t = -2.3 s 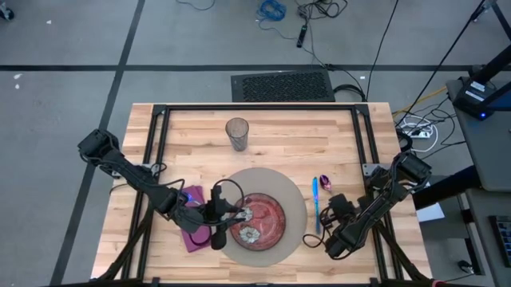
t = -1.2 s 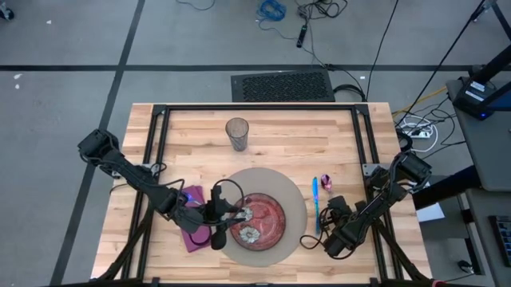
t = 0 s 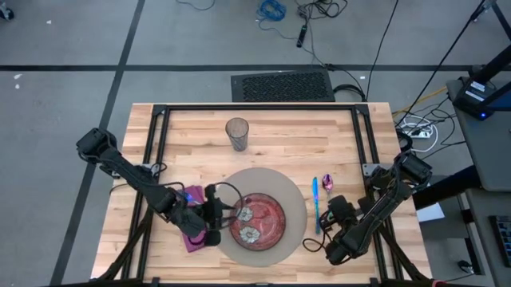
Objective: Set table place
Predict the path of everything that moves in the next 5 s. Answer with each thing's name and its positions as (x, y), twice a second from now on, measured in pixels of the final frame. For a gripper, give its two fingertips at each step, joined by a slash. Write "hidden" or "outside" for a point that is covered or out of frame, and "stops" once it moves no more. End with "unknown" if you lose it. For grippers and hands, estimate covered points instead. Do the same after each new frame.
folded purple napkin: (194, 218) (194, 218) (194, 218) (194, 216) (195, 208) stops
robot's left gripper: (236, 211)/(237, 217) (202, 208)/(204, 213) (181, 221)/(183, 225) (178, 214)/(181, 217) (181, 201)/(184, 205) (176, 201)/(180, 205) (178, 201)/(182, 205) (191, 204)/(192, 210) (200, 191)/(200, 196) (203, 192)/(201, 198) (205, 196)/(203, 201)
robot's right gripper: (340, 204)/(340, 204) (288, 219)/(288, 219) (250, 211)/(250, 206) (242, 207)/(243, 200) (236, 206)/(237, 199) (235, 207)/(236, 200) (236, 210)/(236, 203) (241, 219)/(241, 212) (243, 228)/(243, 220) (254, 243)/(253, 236) (261, 258)/(260, 251)

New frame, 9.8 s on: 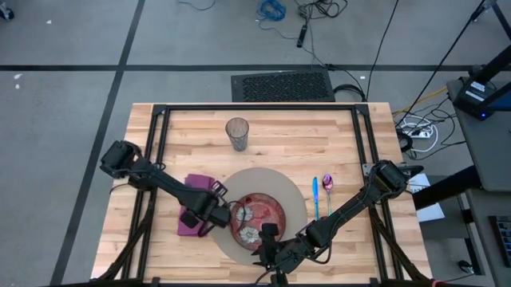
robot's left gripper: (209, 203)/(209, 203) (206, 206)/(206, 206) (204, 199)/(204, 199) (194, 209)/(194, 209) (190, 216)/(190, 216) stops
robot's right gripper: (253, 262)/(252, 255) (254, 259)/(253, 252) (239, 226)/(240, 220) (223, 220)/(224, 215) (215, 210)/(217, 205) (223, 207)/(224, 202) (225, 208)/(226, 204) (218, 204)/(219, 198) (215, 199)/(216, 193) stops

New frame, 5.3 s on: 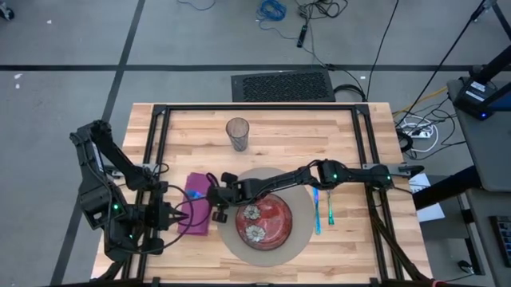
iridescent fork: (208, 198) (212, 198) (213, 201) (217, 199) (221, 189) (219, 181) (214, 176) (208, 172) (204, 171) (201, 172) (199, 172)
robot's left gripper: (190, 217)/(190, 217) (190, 216)/(190, 216) (188, 201)/(188, 201) (181, 167)/(181, 167) (185, 163)/(185, 163) (189, 164)/(193, 171) (192, 168)/(195, 173) (198, 171)/(202, 176) (201, 169)/(203, 172) (201, 166)/(204, 169) (202, 164)/(205, 166)
robot's right gripper: (216, 197)/(216, 197) (217, 198)/(217, 198) (218, 202)/(218, 202) (221, 201)/(221, 201) (227, 188)/(227, 188) (228, 177)/(228, 177) (222, 171)/(222, 171) (215, 170)/(215, 170) (211, 170)/(211, 170) (207, 173)/(207, 173) (206, 175)/(206, 175)

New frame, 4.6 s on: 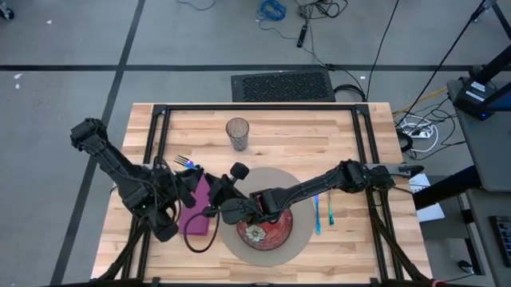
iridescent fork: (200, 172) (199, 172) (197, 173) (195, 174) (191, 177) (188, 187) (188, 194) (189, 198) stops
folded purple napkin: (197, 203) (197, 203) (197, 203) (197, 203) (197, 203) (197, 203) (196, 203) (193, 203) (190, 204) stops
robot's left gripper: (202, 165)/(205, 168) (202, 163)/(205, 166) (203, 164)/(203, 165) (202, 165)/(202, 165) (198, 167)/(198, 167) (195, 180)/(195, 180) (199, 191)/(199, 191) (200, 189)/(200, 189) (201, 188)/(201, 188) stops
robot's right gripper: (207, 173)/(207, 173) (206, 175)/(206, 175) (207, 176)/(207, 176) (206, 178)/(208, 176) (212, 182)/(213, 180) (226, 202)/(227, 200) (238, 227)/(239, 225) (240, 230)/(240, 228) stops

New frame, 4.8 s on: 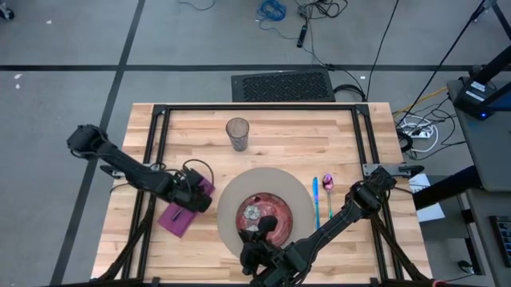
iridescent fork: (189, 202) (189, 202) (189, 202) (189, 202) (187, 206) (198, 206) stops
robot's left gripper: (204, 190)/(204, 190) (203, 190)/(204, 190) (199, 186)/(203, 189) (195, 190)/(198, 194) (186, 206)/(189, 210) (200, 207)/(203, 210) (200, 205)/(203, 208) (198, 202)/(198, 202) (198, 202)/(200, 204) stops

